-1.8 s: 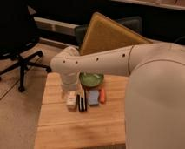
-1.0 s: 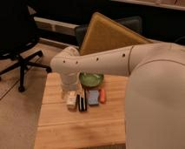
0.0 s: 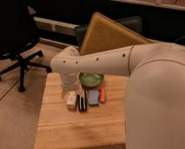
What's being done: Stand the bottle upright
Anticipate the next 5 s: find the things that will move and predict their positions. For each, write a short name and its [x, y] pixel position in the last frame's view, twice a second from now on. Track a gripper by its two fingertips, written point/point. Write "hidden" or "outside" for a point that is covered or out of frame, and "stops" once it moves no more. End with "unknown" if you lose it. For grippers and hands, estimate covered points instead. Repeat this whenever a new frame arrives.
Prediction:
robot's right gripper: [64, 98]/[82, 96] [66, 95]/[84, 91] [66, 76]/[82, 69] [69, 76]/[85, 71] [72, 79]/[88, 79] [71, 80]/[86, 79] [70, 81]/[84, 80] [67, 82]/[81, 81] [65, 85]/[79, 84] [64, 87]/[78, 86] [66, 88]/[79, 87]

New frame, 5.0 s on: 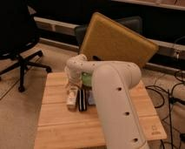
cream lotion bottle: [73, 96] [73, 96] [73, 93] [71, 93] [69, 92] [69, 88] [68, 84] [65, 83] [60, 84] [59, 85] [58, 81]
black office chair: [17, 41] [17, 41] [17, 41] [17, 41] [17, 41] [17, 41] [17, 41] [17, 41] [18, 41] [22, 42] [21, 42]
robot's right gripper: [66, 88]/[79, 87] [72, 87]/[75, 87] [72, 84]/[73, 84] [67, 80]/[68, 80] [64, 80]/[65, 80] [62, 75]/[63, 75] [60, 73]/[61, 73] [54, 70]/[55, 69] [48, 75]/[49, 74] [47, 75]/[47, 74] [46, 71]/[47, 70]

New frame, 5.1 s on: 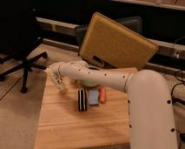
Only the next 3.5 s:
cream lotion bottle: [57, 80] [56, 81] [60, 85] [62, 83] [63, 83] stops
black office chair: [20, 41] [12, 41] [8, 41] stops
robot's right gripper: [46, 70]/[46, 69] [48, 71]/[49, 70] [54, 76]/[55, 75] [56, 75]/[57, 74] [56, 76]/[59, 73] [57, 77]/[61, 72] stops

